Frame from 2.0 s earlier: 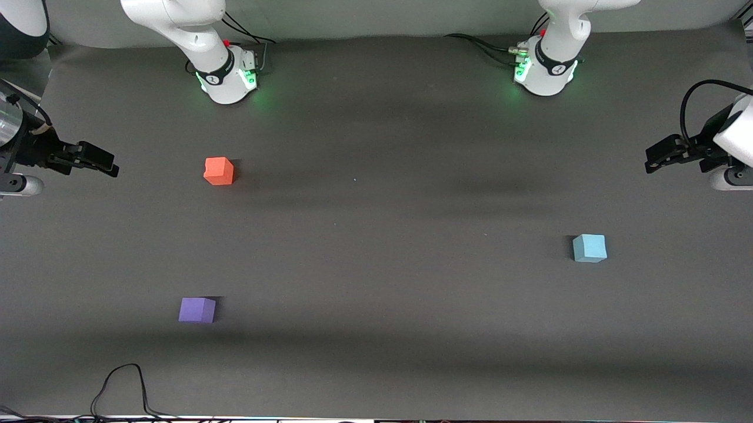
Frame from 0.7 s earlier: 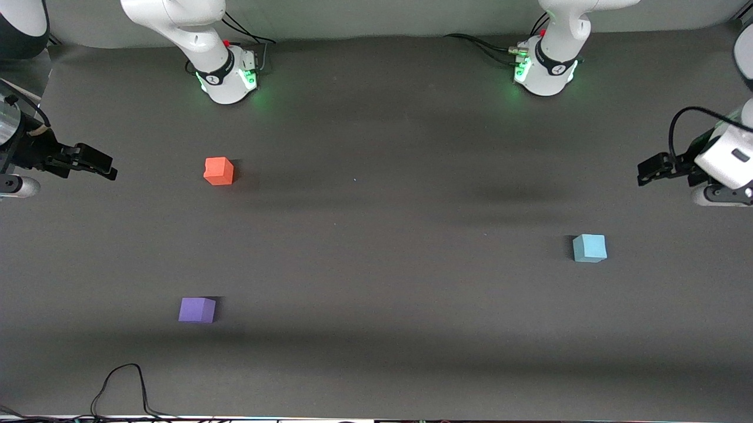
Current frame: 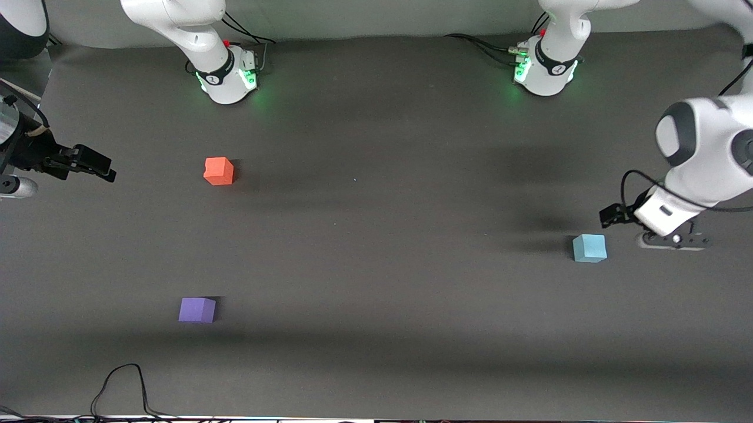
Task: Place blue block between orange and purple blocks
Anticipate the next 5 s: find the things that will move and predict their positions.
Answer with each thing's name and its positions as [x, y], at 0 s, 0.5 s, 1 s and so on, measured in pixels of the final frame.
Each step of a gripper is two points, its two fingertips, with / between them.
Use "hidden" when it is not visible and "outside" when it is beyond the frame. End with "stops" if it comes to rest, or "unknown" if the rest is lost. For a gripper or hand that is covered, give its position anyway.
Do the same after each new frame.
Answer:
light blue block: [589, 248] [589, 248] [589, 248] [589, 248] [590, 247] [607, 225] [615, 214] hidden hidden hidden hidden
robot's left gripper: [605, 224]/[644, 226] [582, 248]/[616, 249] [573, 254]/[605, 255] [575, 255]/[601, 256] [580, 256]/[599, 257] [604, 241]/[626, 242] [548, 218]/[572, 216] [392, 199]/[414, 194] [342, 192]/[360, 190] [340, 198]/[357, 197] [335, 201]/[364, 199]
robot's right gripper: [69, 176]/[112, 178] [66, 178]/[110, 180] [62, 180]/[106, 183] [59, 181]/[102, 184] [64, 186]/[107, 188] [78, 202]/[120, 203] [82, 203]/[124, 203] [84, 203]/[126, 203] [84, 203]/[126, 203] [84, 203]/[127, 203] [94, 203]/[135, 202]

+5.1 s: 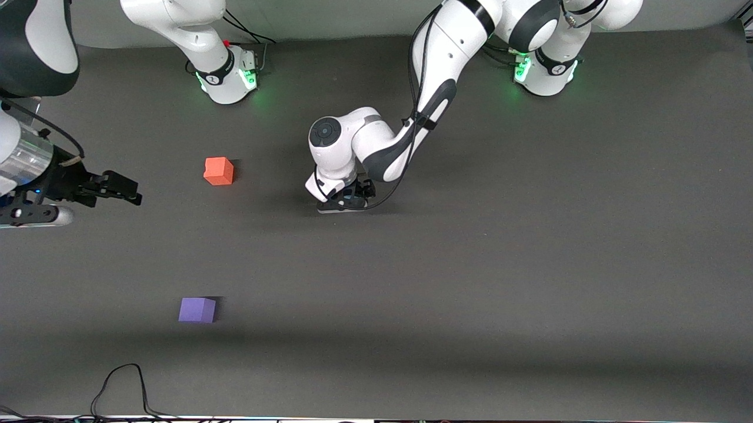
light blue block: hidden hidden [349, 194] [349, 194] [349, 194] [349, 194] [348, 193] [323, 197] [245, 207] [169, 217] [195, 232]
robot's left gripper: [335, 202]/[364, 200] [364, 224]/[400, 217] [521, 248]/[561, 240] [633, 225]/[677, 219] [646, 197]/[693, 193] [643, 185]/[691, 181] stops
robot's right gripper: [96, 203]/[138, 201] [161, 199]/[199, 194] [254, 198]/[289, 193] [315, 187]/[347, 181] [332, 190]/[362, 186] [335, 193]/[363, 189] [341, 194]/[358, 192] [321, 196]/[339, 195] [222, 204]/[241, 202] [157, 216]/[175, 213] [188, 230]/[204, 228]

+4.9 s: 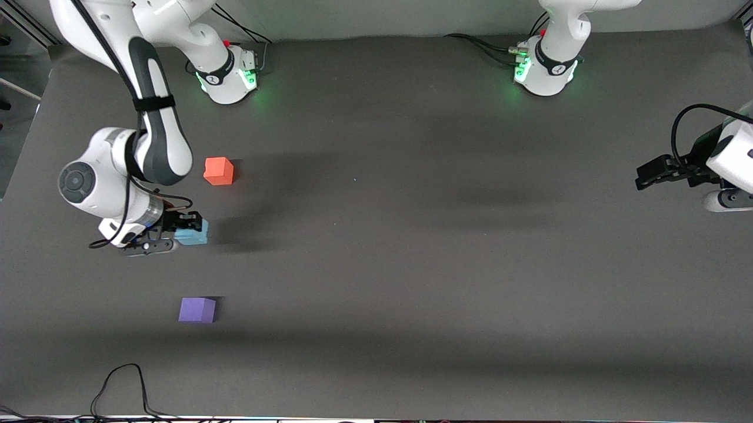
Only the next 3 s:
light blue block: [192, 231] [207, 236] stops
robot's right gripper: [181, 230]/[198, 228] [199, 235]/[214, 233] [203, 236]/[218, 234] [200, 237]/[221, 234] [191, 241]/[219, 235] [166, 226]/[201, 220] [108, 187]/[147, 179]

